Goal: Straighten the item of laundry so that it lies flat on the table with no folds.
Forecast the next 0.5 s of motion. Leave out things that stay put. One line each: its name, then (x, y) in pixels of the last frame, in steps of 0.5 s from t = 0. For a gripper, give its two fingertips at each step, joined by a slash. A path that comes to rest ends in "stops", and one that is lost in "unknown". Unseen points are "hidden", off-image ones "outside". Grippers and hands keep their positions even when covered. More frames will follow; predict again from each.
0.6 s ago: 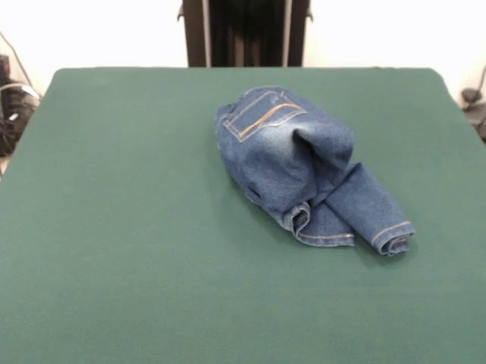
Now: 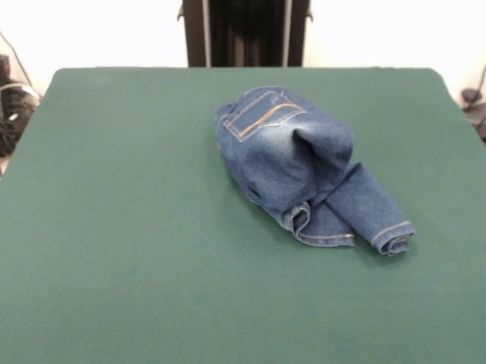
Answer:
gripper: outside outside/(367, 1)

